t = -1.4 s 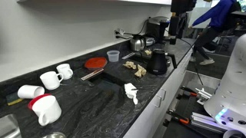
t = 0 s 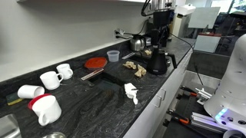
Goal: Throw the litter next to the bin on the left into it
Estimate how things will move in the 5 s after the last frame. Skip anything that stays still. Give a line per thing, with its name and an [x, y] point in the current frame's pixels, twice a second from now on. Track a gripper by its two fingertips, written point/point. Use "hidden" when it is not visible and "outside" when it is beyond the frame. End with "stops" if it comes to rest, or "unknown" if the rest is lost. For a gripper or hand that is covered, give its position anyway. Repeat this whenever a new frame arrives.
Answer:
crumpled white tissue: [131, 92] [131, 92] [131, 92] [131, 92] [131, 92] [131, 92] [131, 92] [131, 92] [132, 91] [132, 89] [128, 79]
gripper: [163, 47]/[156, 52] [163, 47]/[156, 52] [154, 51]/[147, 57] [141, 59]/[134, 65] [140, 59]/[133, 66] [138, 70]/[130, 78] [135, 79]/[127, 87] [133, 83]/[126, 91] [132, 85]/[126, 91] [130, 86]/[128, 89] [125, 78]/[125, 78]

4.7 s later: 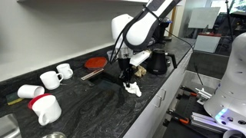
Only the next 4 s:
crumpled white tissue: [133, 89] [126, 75] [117, 61] [113, 70] [109, 79] [105, 83] hidden hidden hidden
gripper: [129, 86]/[128, 87] [123, 71]/[122, 71] [115, 57]/[114, 58] [109, 64]/[109, 64] [105, 76]/[105, 76] [105, 76]/[101, 80] [113, 69]/[106, 76] [117, 68]/[108, 76] [117, 68]/[109, 76]

